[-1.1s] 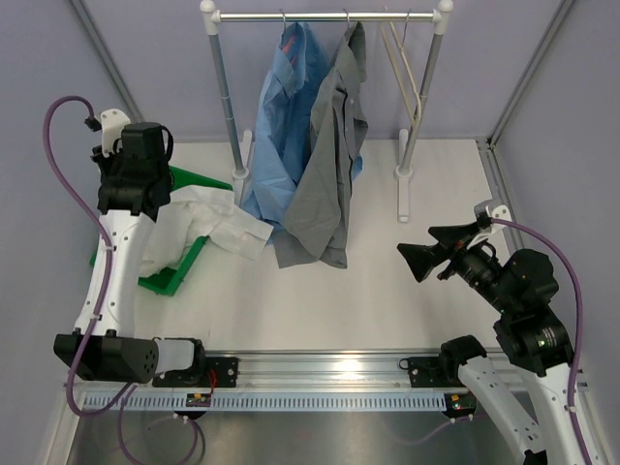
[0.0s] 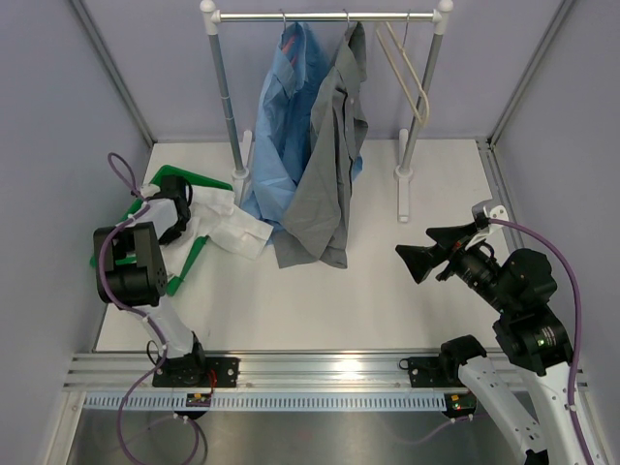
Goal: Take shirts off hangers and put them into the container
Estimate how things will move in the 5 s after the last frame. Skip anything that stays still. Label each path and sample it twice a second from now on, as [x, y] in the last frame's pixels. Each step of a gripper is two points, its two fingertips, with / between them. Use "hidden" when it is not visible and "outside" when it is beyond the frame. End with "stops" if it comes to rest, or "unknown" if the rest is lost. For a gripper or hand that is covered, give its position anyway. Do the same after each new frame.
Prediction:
robot's left gripper: [144, 249]/[158, 243] [126, 230]/[156, 212] [162, 262]/[191, 241] [174, 274]/[200, 256] [155, 253]/[174, 239] [154, 261]/[173, 247] [140, 247]/[167, 226] [196, 225]/[231, 215] [240, 244]/[272, 242] [240, 248]/[266, 246] [243, 250]/[244, 250]

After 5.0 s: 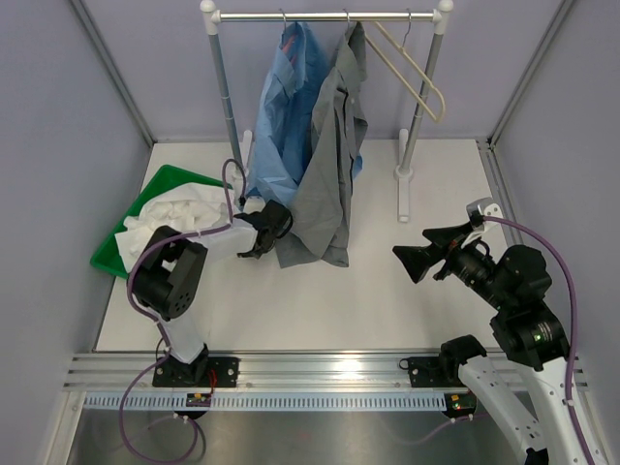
white shirt: [184, 227] [174, 228] [166, 229] [165, 231] [167, 229] [169, 228] [169, 228] [165, 230] stops
robot's left gripper: [242, 250]/[243, 250] [215, 226]/[215, 226] [129, 227]/[129, 227] [151, 252]/[153, 250] [135, 242]/[157, 226] [146, 202]/[167, 187] [176, 206]/[190, 197] [169, 218]/[189, 204] [132, 179]/[164, 157] [122, 227]/[162, 210] [111, 272]/[153, 260]
robot's right gripper: [395, 246]/[423, 231] [395, 246]/[423, 231] [395, 247]/[423, 231] [396, 247]/[424, 230] [396, 247]/[424, 231] [395, 247]/[423, 231] [394, 246]/[422, 230] [392, 245]/[420, 230] [401, 239]/[430, 225] [445, 241]/[483, 233] [469, 259]/[510, 256]

